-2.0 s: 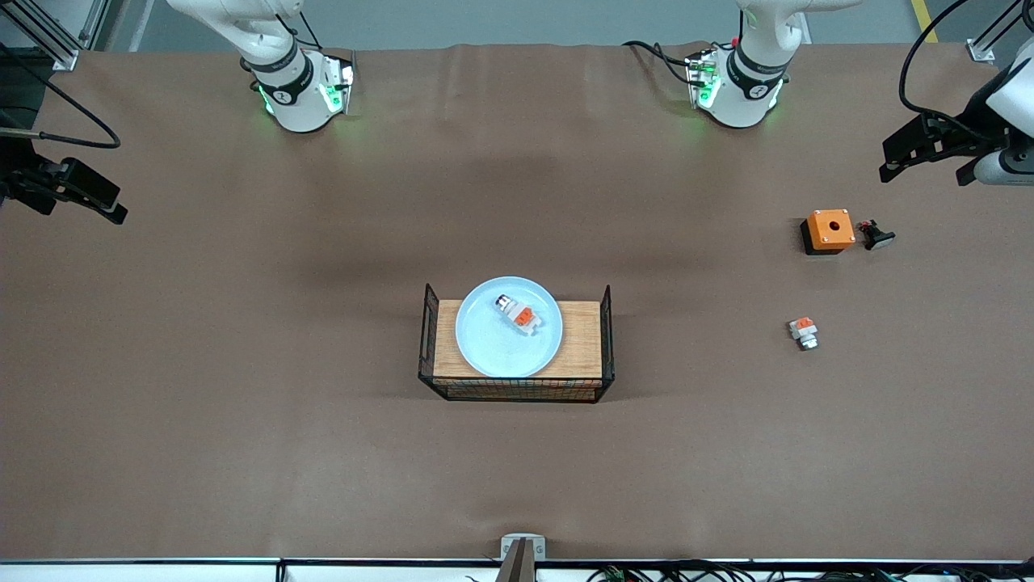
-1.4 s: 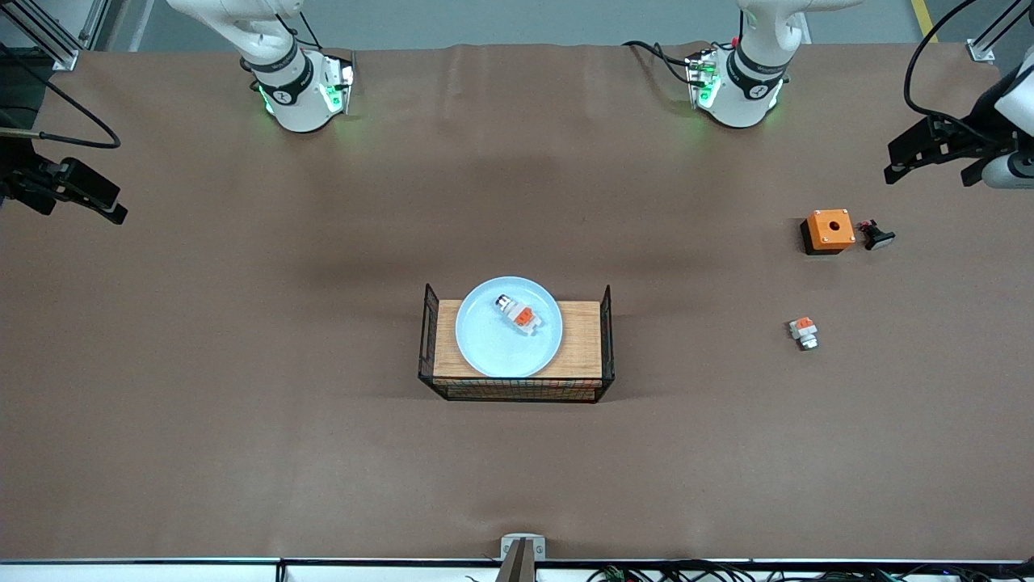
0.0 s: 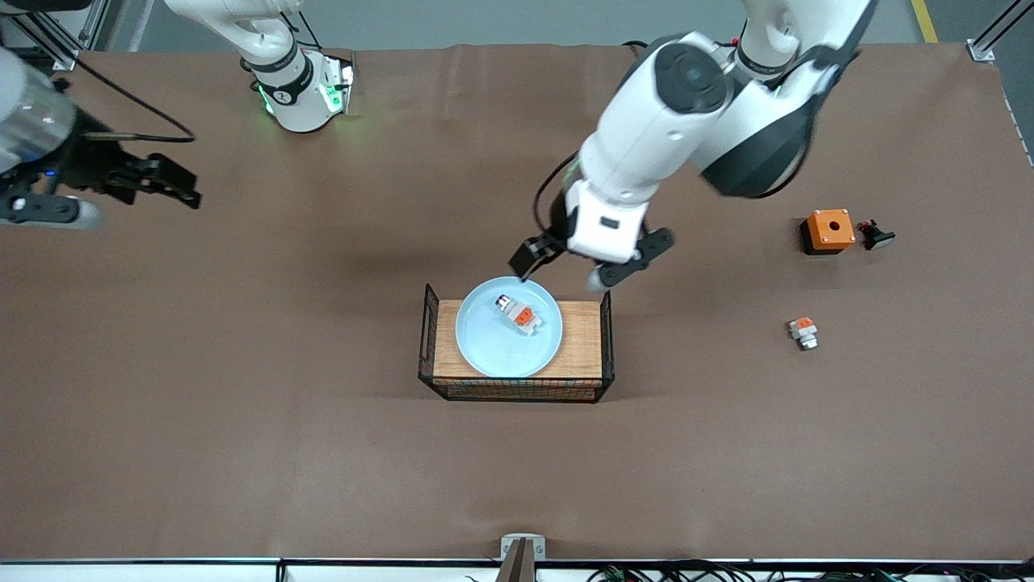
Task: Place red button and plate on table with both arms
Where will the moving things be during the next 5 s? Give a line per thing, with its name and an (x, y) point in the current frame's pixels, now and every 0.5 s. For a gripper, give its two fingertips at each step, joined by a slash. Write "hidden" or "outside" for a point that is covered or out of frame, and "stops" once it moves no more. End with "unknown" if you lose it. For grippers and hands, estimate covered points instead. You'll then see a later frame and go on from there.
red and white push button: (519, 314) (519, 314) (519, 315) (521, 318) (522, 314) (524, 310) (546, 300) (655, 276) (793, 305) (857, 325) (860, 340)
robot's left gripper: (523, 276)/(567, 249) (503, 304)/(534, 280) (511, 322)/(539, 299) (504, 327)/(531, 304) (508, 340)/(533, 316) (513, 333)/(528, 319) (534, 308)/(551, 292) (652, 290)/(672, 273) (784, 318)/(805, 303) (851, 337)/(871, 328) (851, 350)/(870, 346)
robot's right gripper: (135, 199)/(195, 203) (231, 169)/(294, 180) (285, 170)/(345, 185) (338, 174)/(394, 193) (333, 190)/(389, 210) (333, 190)/(389, 210) (339, 190)/(392, 209) (425, 189)/(461, 226) (480, 232)/(497, 274) (478, 261)/(491, 303) (487, 264)/(499, 306)

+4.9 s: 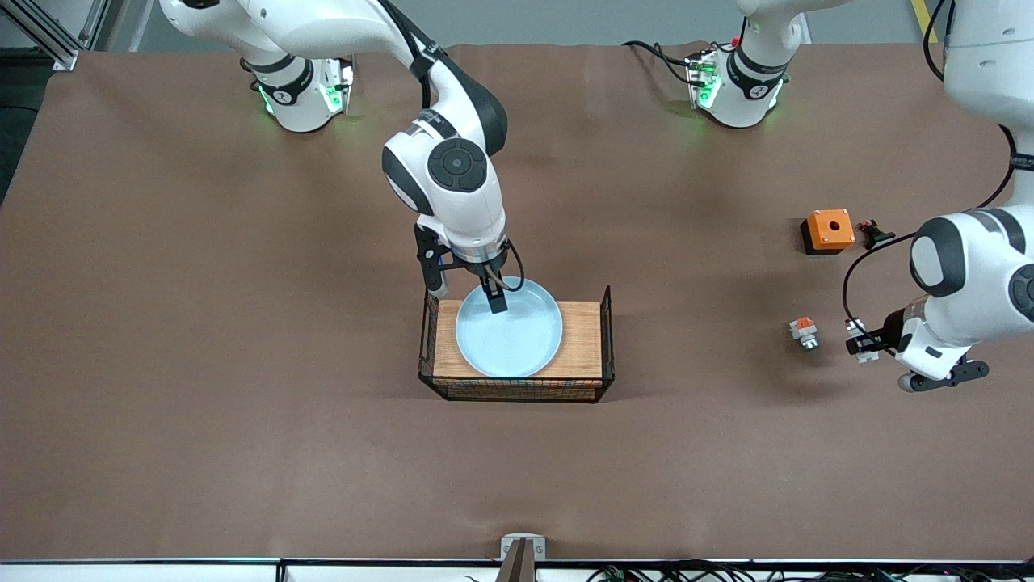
light blue plate: (509, 327) (509, 327) (509, 327) (512, 328) (525, 324) (524, 312) (507, 286) (416, 239) (291, 237) (260, 267) (228, 297)
robot's left gripper: (852, 349)/(871, 344) (843, 350)/(861, 347) (852, 346)/(870, 343) (849, 350)/(891, 345) (856, 334)/(906, 332) (877, 308)/(931, 300) (928, 256)/(991, 243) (975, 233)/outside (926, 208)/(1000, 198) (917, 192)/(991, 182) (901, 208)/(972, 200)
robot's right gripper: (486, 264)/(498, 306) (492, 269)/(502, 304) (497, 275)/(503, 298) (500, 280)/(504, 292) (505, 285)/(505, 286) (508, 283)/(508, 284) (490, 240)/(491, 242) (384, 180)/(385, 181) (202, 207)/(204, 208) (118, 283)/(119, 283) (149, 313)/(150, 313)

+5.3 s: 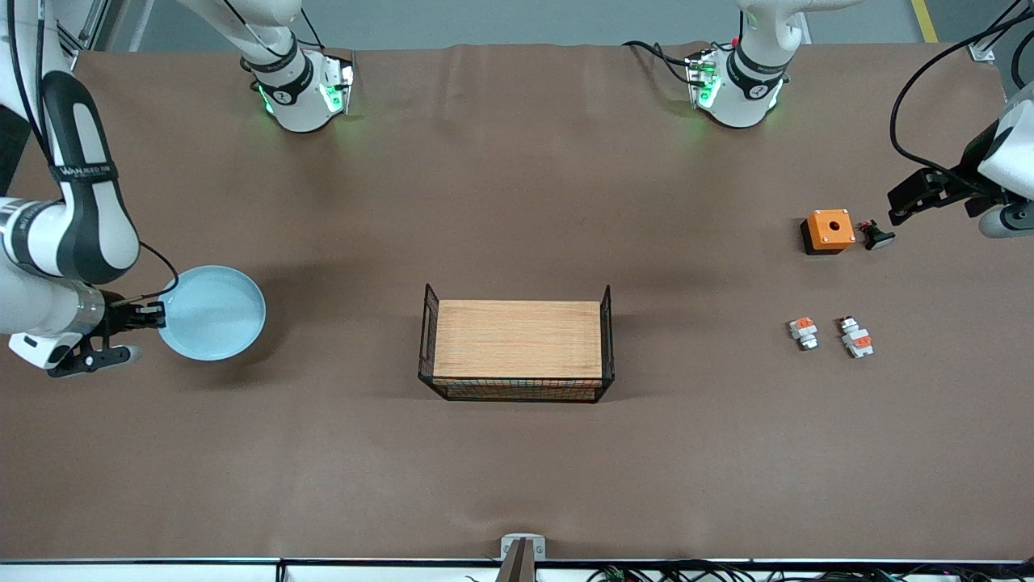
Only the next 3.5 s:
light blue plate: (212, 312) (222, 313) (233, 313) (243, 314) stops
robot's left gripper: (895, 220)/(965, 212) (888, 237)/(956, 230) (890, 237)/(958, 229) (891, 237)/(959, 229) (897, 228)/(967, 220) (890, 209)/(958, 202) (851, 198)/(921, 196) (842, 196)/(910, 196)
robot's right gripper: (158, 322)/(159, 322) (191, 323)/(193, 322) (185, 327)/(206, 322) (128, 310)/(176, 301) (104, 244)/(163, 241) (83, 195)/(149, 198) (53, 172)/(124, 178) (58, 184)/(128, 188)

